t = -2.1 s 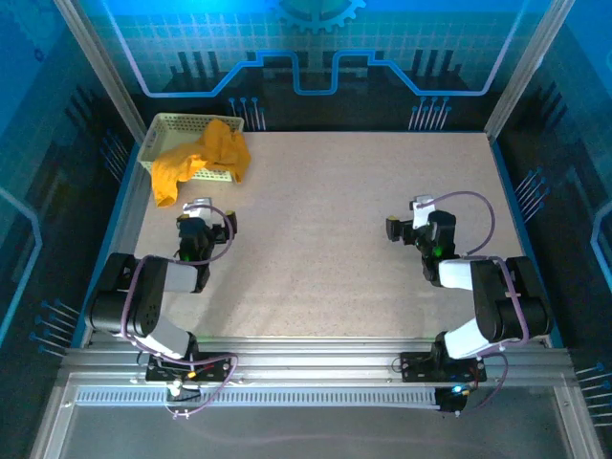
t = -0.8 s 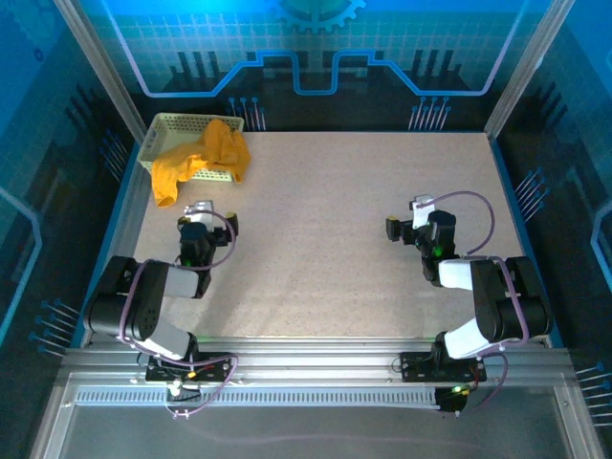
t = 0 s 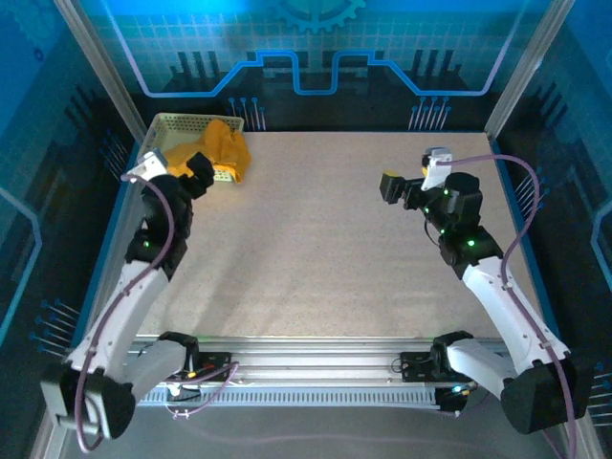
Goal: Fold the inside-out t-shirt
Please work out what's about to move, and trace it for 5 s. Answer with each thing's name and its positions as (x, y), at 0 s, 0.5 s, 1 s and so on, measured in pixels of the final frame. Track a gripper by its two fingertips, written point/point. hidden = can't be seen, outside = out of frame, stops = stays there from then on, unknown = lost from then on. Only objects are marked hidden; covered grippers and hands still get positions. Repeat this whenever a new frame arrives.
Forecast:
orange t-shirt: (200, 159) (200, 159) (201, 158) (201, 143) (201, 128) (293, 135) (312, 163) (313, 196) (315, 219) (323, 204) (332, 192)
robot's left gripper: (165, 176)/(196, 156) (168, 164)/(197, 147) (173, 169)/(199, 155) (190, 157)/(192, 156) (186, 95)/(187, 95) (268, 62)/(269, 62) (299, 192)/(306, 191) (264, 209)/(288, 204) (290, 216)/(309, 215) (296, 210)/(296, 210) (286, 158)/(287, 157)
robot's right gripper: (387, 173)/(422, 169) (374, 196)/(407, 193) (368, 212)/(401, 209) (367, 216)/(400, 212) (369, 216)/(402, 212) (372, 215)/(406, 212) (371, 221)/(405, 217) (352, 236)/(383, 234) (349, 241)/(367, 242) (369, 229)/(369, 229) (420, 164)/(421, 164)

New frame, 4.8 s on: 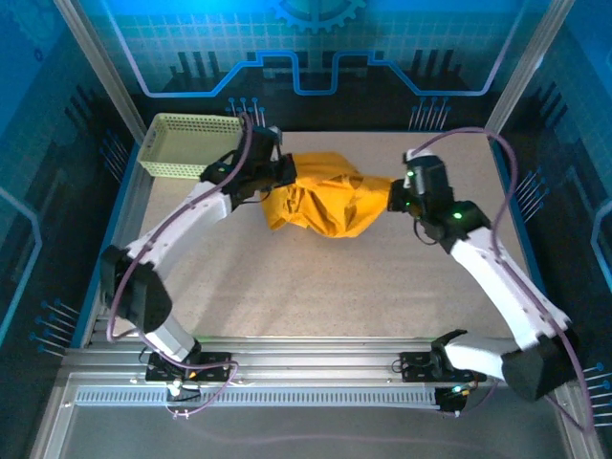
orange t-shirt: (327, 195) (337, 196) (340, 222) (337, 222) (319, 218) (290, 223) (291, 223) (295, 214) (361, 194) (336, 238) (331, 247)
robot's left gripper: (291, 171)/(292, 171) (272, 192)/(287, 186) (301, 204)/(327, 209) (324, 207)/(335, 210) (274, 195)/(275, 195) (232, 215)/(232, 214) (237, 216)/(237, 215) (240, 178)/(241, 178) (254, 143)/(255, 143) (227, 222)/(227, 222) (226, 220)/(227, 220)
robot's right gripper: (400, 186)/(401, 186) (386, 173)/(387, 173) (343, 189)/(344, 189) (335, 192)/(336, 191) (356, 212)/(380, 207) (341, 237)/(361, 236) (319, 230)/(339, 229) (341, 208)/(342, 208) (378, 149)/(379, 149) (342, 225)/(363, 217) (354, 258)/(374, 251)

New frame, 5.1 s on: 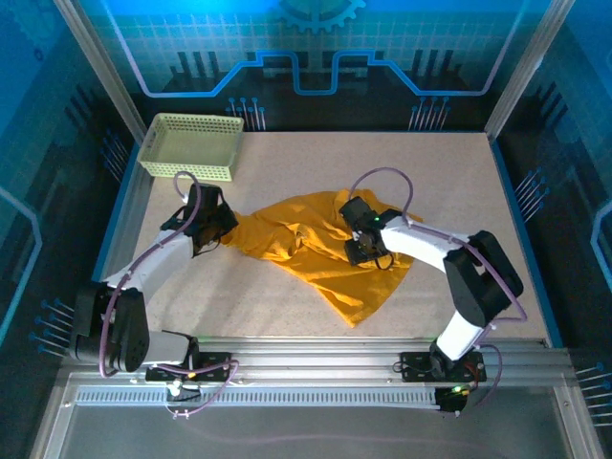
orange t-shirt: (331, 247) (326, 245) (320, 251) (314, 257) (310, 261) (308, 244) (304, 202) (318, 205) (326, 242) (336, 230) (338, 228)
robot's left gripper: (227, 220)/(227, 219) (217, 207)/(218, 207) (203, 185)/(204, 185) (214, 212)/(214, 212) (214, 212)/(214, 212) (204, 199)/(204, 199) (148, 150)/(148, 149) (119, 162)/(119, 162) (212, 140)/(212, 140) (238, 158)/(255, 140) (263, 155)/(288, 143)
robot's right gripper: (356, 255)/(371, 250) (384, 222)/(384, 222) (381, 202)/(382, 202) (365, 222)/(386, 217) (363, 247)/(378, 246) (389, 213)/(390, 213) (453, 143)/(454, 143) (502, 149)/(503, 149) (430, 125)/(431, 125) (394, 131)/(416, 132) (394, 145)/(419, 147)

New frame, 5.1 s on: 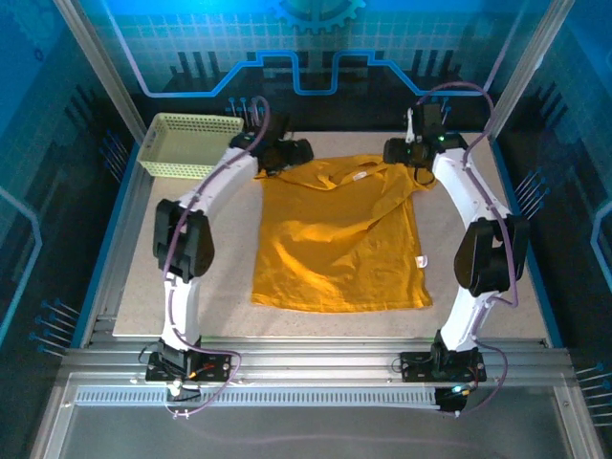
orange t-shirt: (338, 228) (338, 228) (338, 226) (337, 225) (337, 224) (337, 224) (340, 216) (344, 208) stops
robot's left gripper: (281, 165)/(305, 156) (313, 185)/(334, 185) (322, 173)/(324, 173) (298, 132)/(300, 132) (268, 143)/(292, 138) (267, 240)/(292, 235) (283, 224)/(307, 215) (321, 236)/(350, 253) (337, 265)/(352, 280) (343, 273)/(347, 278) (346, 273)/(346, 273)
robot's right gripper: (391, 155)/(415, 157) (384, 201)/(406, 206) (375, 209)/(398, 212) (380, 215)/(404, 218) (374, 234)/(398, 237) (370, 250)/(390, 256) (377, 215)/(395, 224) (391, 224)/(414, 232) (391, 249)/(414, 257) stops

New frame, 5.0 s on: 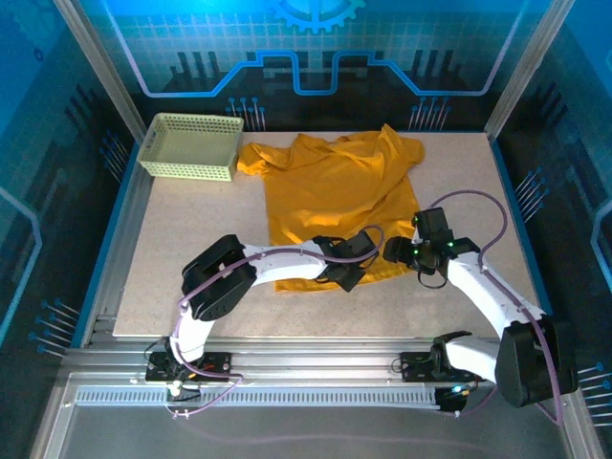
robot's left gripper: (346, 273)/(346, 273) (346, 260)/(346, 260) (345, 263)/(345, 263) (344, 263)/(345, 263) (344, 265)/(345, 265) (346, 264)/(346, 264) (345, 265)/(346, 265) (345, 267)/(345, 267) (334, 255)/(352, 269) (334, 247)/(360, 267) (346, 245)/(347, 246)
robot's right gripper: (389, 252)/(412, 260) (377, 267)/(397, 274) (370, 271)/(390, 285) (375, 272)/(390, 284) (374, 270)/(389, 282) (365, 251)/(379, 263) (365, 254)/(379, 266) (369, 257)/(370, 257) (372, 246)/(372, 247) (370, 241)/(371, 241) (371, 239)/(372, 240)

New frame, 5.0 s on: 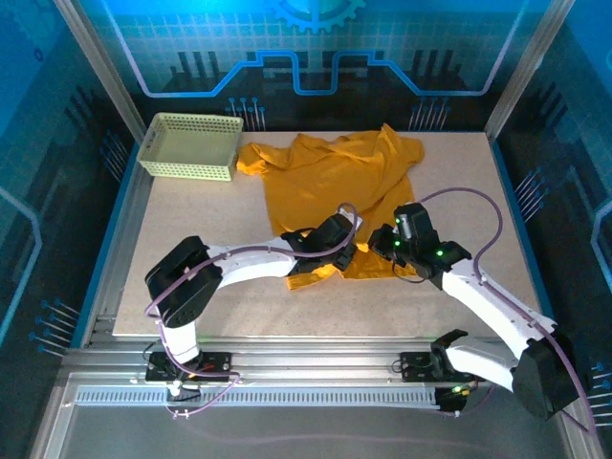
orange t-shirt: (340, 204) (340, 201) (342, 199) (343, 202) (343, 207) (344, 211) (347, 211) (336, 206) (322, 211) (324, 215) (330, 229)
robot's left gripper: (346, 245)/(347, 246) (345, 218)/(345, 219) (350, 213)/(350, 213) (351, 209)/(351, 209) (354, 209)/(355, 209) (375, 213)/(375, 213) (396, 209)/(396, 209) (386, 192)/(386, 193) (346, 174)/(346, 174) (292, 149)/(293, 149) (279, 192)/(280, 192)
robot's right gripper: (371, 239)/(372, 240) (345, 255)/(358, 254) (329, 259)/(342, 255) (328, 260)/(340, 256) (330, 228)/(347, 226) (326, 198)/(347, 201) (317, 187)/(345, 194) (313, 193)/(342, 199) (322, 206)/(340, 209) (340, 220)/(340, 220) (338, 206)/(338, 206)

